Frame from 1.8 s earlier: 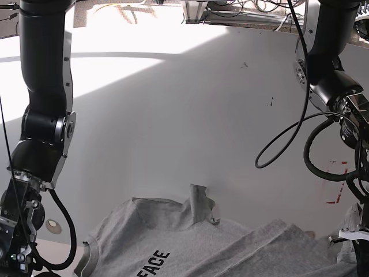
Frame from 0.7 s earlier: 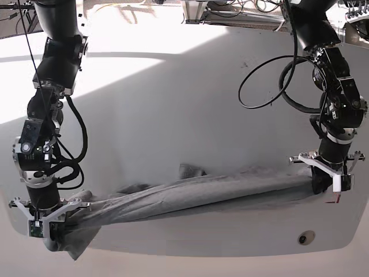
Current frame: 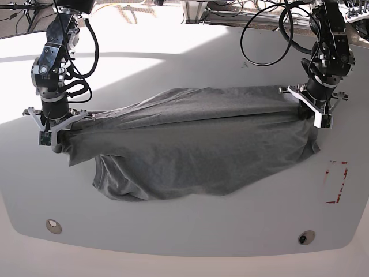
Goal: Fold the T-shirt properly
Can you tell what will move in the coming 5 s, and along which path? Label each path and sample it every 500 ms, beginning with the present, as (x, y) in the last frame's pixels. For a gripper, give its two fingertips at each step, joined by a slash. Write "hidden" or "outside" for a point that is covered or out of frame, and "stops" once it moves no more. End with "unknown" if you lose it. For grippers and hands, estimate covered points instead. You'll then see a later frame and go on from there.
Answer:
grey T-shirt: (195, 140) (199, 128) (202, 116) (204, 108) stops
robot's left gripper: (306, 123)/(305, 123) (305, 87)/(304, 87) (310, 84)/(304, 83) (321, 95)/(295, 92) (352, 121)/(328, 125) outside/(351, 140) outside/(353, 137) outside/(353, 137) outside/(351, 131) (364, 116)/(347, 127) (343, 113)/(326, 124)
robot's right gripper: (63, 149)/(61, 149) (75, 104)/(73, 103) (93, 88)/(73, 85) (94, 120)/(66, 114) (95, 161)/(68, 155) (100, 174)/(77, 167) (108, 174)/(87, 165) (127, 178)/(105, 170) (121, 175)/(114, 172) (121, 174)/(119, 173) (120, 173)/(119, 173)

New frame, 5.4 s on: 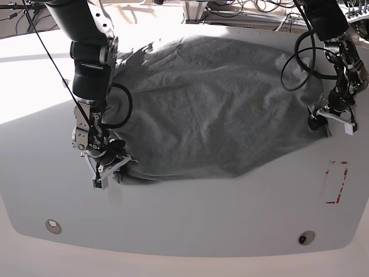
grey T-shirt: (205, 106) (204, 106) (204, 108) (201, 132) (196, 170) (204, 214) (210, 254) (198, 232) (198, 187) (209, 142) (205, 126)
robot's left gripper: (330, 121)/(312, 130) (317, 125)/(310, 128) (313, 129)/(312, 129) (328, 172)/(327, 172) (358, 211)/(357, 211) outside outside outside (361, 198)/(360, 198) (349, 135)/(348, 135) (345, 105)/(344, 105)
robot's right gripper: (121, 173)/(120, 173) (119, 173)/(118, 173) (113, 175)/(112, 175) (89, 191)/(88, 190) (57, 234)/(55, 234) outside outside outside (48, 209)/(46, 209) (64, 145)/(62, 145) (79, 97)/(77, 97)

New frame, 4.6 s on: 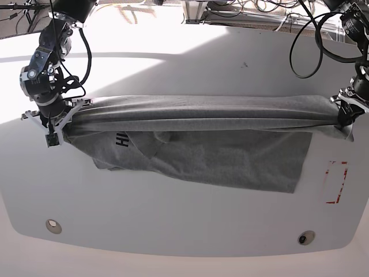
grey T-shirt: (208, 137) (205, 123) (205, 117) (206, 110) (207, 110) stops
robot's left gripper: (347, 125)/(346, 125) (345, 104)/(344, 104) (345, 101)/(344, 101) (351, 96)/(330, 97) (359, 118)/(337, 119) (347, 150)/(327, 153) (350, 163)/(330, 167) (350, 163)/(330, 167) (352, 159)/(332, 163) (350, 161)/(331, 167) (337, 165)/(320, 172)
robot's right gripper: (66, 132)/(64, 132) (82, 88)/(80, 89) (90, 69)/(84, 70) (107, 59)/(83, 61) (101, 77)/(77, 78) (87, 118)/(62, 118) (87, 135)/(65, 133) (96, 133)/(74, 130) (105, 124)/(84, 121) (95, 120)/(89, 119) (93, 118)/(92, 118)

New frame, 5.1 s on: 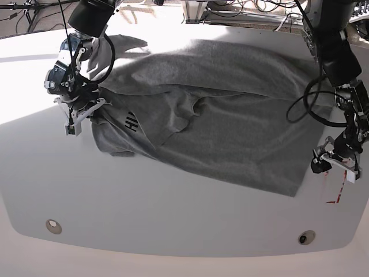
grey T-shirt: (209, 109) (209, 109) (209, 109) (209, 109) (209, 109) (209, 107) (208, 126) (199, 190) (193, 234) (199, 247) (199, 242)
robot's left gripper: (334, 167)/(317, 174) (319, 167)/(302, 175) (314, 172)/(295, 179) (294, 175)/(284, 179) (287, 176)/(287, 177) (303, 181)/(302, 181) (325, 199)/(325, 199) (347, 244)/(346, 244) outside outside outside
robot's right gripper: (94, 117)/(92, 117) (100, 117)/(98, 117) (100, 118)/(98, 118) (100, 118)/(98, 118) (99, 121)/(97, 121) (91, 131)/(89, 131) (71, 160)/(68, 160) (54, 214)/(51, 215) outside outside outside

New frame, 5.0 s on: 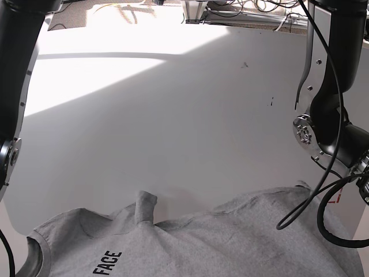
grey T-shirt: (199, 242) (185, 227) (177, 200) (186, 165) (190, 144) (191, 136) (193, 133) (193, 131) (193, 124) stops
robot's left gripper: outside outside (338, 242)/(337, 242) (335, 188)/(334, 188) (333, 146)/(332, 146) (327, 123)/(326, 123) (324, 126)/(323, 126) (325, 129)/(324, 129) (330, 136)/(311, 136) (328, 148)/(308, 147) (322, 128)/(303, 128)
robot's right gripper: outside outside (19, 220)/(17, 220) (40, 165)/(38, 166) (58, 118)/(56, 118) (74, 87)/(72, 87) (77, 80)/(75, 81) (82, 74)/(77, 76) (90, 71)/(63, 80) (113, 88)/(88, 95) (110, 76)/(90, 80)

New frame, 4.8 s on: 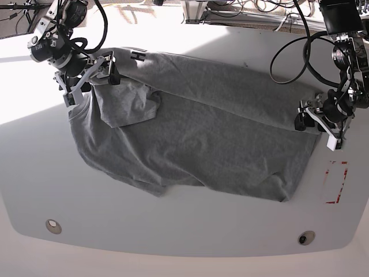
grey T-shirt: (193, 124) (193, 124) (193, 124) (195, 120) (195, 109) (195, 98) (193, 95) stops
robot's left gripper: (319, 134)/(299, 133) (322, 122)/(304, 124) (313, 128)/(295, 129) (320, 104)/(302, 103) (321, 81)/(302, 79) (319, 77)/(299, 74) (325, 107)/(305, 106) (333, 154)/(312, 155) (332, 170)/(312, 174) (328, 163)/(309, 167) (324, 159)/(305, 163)
robot's right gripper: (116, 86)/(91, 91) (100, 76)/(87, 78) (113, 74)/(96, 78) (103, 73)/(90, 76) (95, 53)/(82, 58) (94, 52)/(80, 57) (90, 74)/(65, 84) (84, 128)/(59, 133) (95, 164)/(73, 165) (94, 156)/(72, 156) (101, 146)/(78, 149)

